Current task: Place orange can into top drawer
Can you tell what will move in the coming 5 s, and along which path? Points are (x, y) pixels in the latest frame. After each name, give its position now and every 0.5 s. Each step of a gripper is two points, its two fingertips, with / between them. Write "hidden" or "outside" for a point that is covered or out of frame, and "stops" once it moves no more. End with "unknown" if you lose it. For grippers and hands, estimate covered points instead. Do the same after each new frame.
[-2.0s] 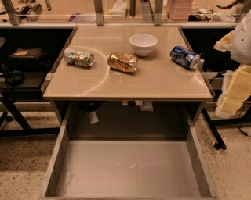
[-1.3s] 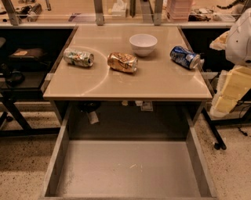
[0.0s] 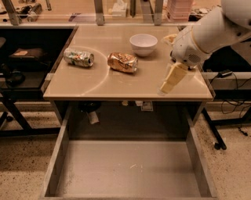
orange can: (123, 62) (123, 62) (123, 62) (123, 62) (123, 62) (123, 62) (123, 62) (122, 64) (121, 66) (121, 67) (123, 68)
robot gripper: (161, 93)/(162, 40) (152, 91)/(155, 41) (144, 88)/(149, 42) (135, 85)/(142, 43) (126, 81)/(136, 45) (116, 80)/(127, 47) (114, 81)/(124, 48) (113, 77)/(121, 52) (112, 74)/(118, 57) (112, 72)/(117, 60) (114, 72)/(118, 60)

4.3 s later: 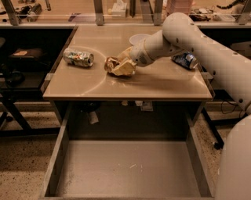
orange can: (120, 67) (122, 68) (124, 69) (127, 71) (138, 82) (151, 101) (153, 127) (149, 131) (142, 140) (140, 146) (140, 147)
robot gripper: (111, 72)/(116, 59) (113, 72)/(118, 60) (115, 73)/(120, 60) (119, 74)/(123, 62) (130, 85)/(134, 70) (141, 103)/(146, 87) (142, 130)/(149, 110) (139, 134)/(146, 115) (133, 144)/(139, 125) (131, 150)/(137, 132) (131, 153)/(136, 136)

